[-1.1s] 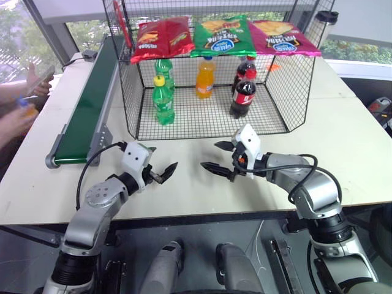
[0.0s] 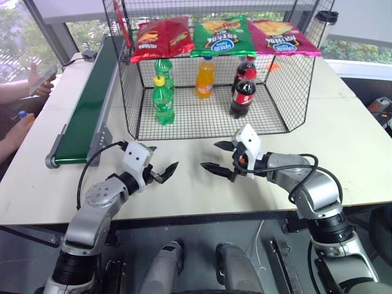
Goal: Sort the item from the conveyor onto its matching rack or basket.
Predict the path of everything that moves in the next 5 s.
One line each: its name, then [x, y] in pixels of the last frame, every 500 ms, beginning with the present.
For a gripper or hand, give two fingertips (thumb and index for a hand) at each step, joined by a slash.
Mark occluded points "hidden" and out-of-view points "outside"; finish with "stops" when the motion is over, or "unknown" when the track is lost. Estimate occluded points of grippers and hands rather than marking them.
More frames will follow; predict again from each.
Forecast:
orange soda bottle with blue cap: [28, 127] [28, 117] [97, 32] [97, 43] [90, 58] [82, 75] [71, 96] [60, 118] [66, 125] [105, 119] [149, 132]
left gripper: [157, 146]/[179, 161] [157, 146]/[179, 161] [156, 146]/[178, 160] [148, 142]/[171, 157] [98, 135]/[126, 144] [45, 135]/[77, 135] [49, 138]/[80, 138] [55, 139]/[85, 139] [72, 131]/[101, 134] [110, 125]/[136, 134] [154, 138]/[173, 151]
right gripper: [200, 164]/[214, 144] [200, 164]/[213, 144] [198, 164]/[211, 143] [197, 164]/[209, 143] [189, 161]/[200, 136] [180, 156]/[189, 127] [179, 157]/[188, 128] [179, 158]/[189, 129] [180, 157]/[191, 129] [179, 154]/[191, 127] [181, 148]/[193, 124]
hand on the left: [32, 114]/[35, 119] [30, 108]/[36, 115] [95, 12]/[102, 21] [101, 17]/[108, 28] outside outside outside outside outside outside outside

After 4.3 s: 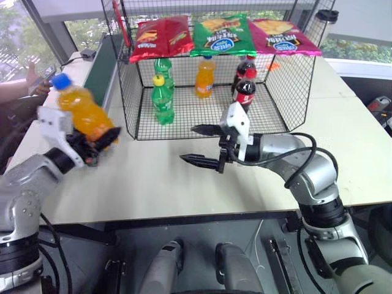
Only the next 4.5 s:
orange soda bottle with blue cap: [87, 115] [131, 127] [175, 139] [193, 144] [195, 146] [201, 119] [205, 101] [201, 103] stops
left gripper: [92, 120]/[121, 127] [137, 133]/[158, 144] [181, 146]/[195, 161] [200, 150]/[210, 168] [190, 143]/[204, 163] [170, 137]/[188, 153] [161, 133]/[184, 144] [160, 130]/[184, 141] [161, 130]/[185, 141] [165, 137]/[187, 149]
right gripper: [179, 156]/[190, 129] [180, 151]/[193, 126] [181, 145]/[195, 123] [182, 142]/[196, 121] [182, 142]/[196, 123] [190, 112]/[208, 99] [195, 92]/[216, 85] [193, 92]/[214, 85] [191, 94]/[217, 82] [201, 148]/[216, 129]

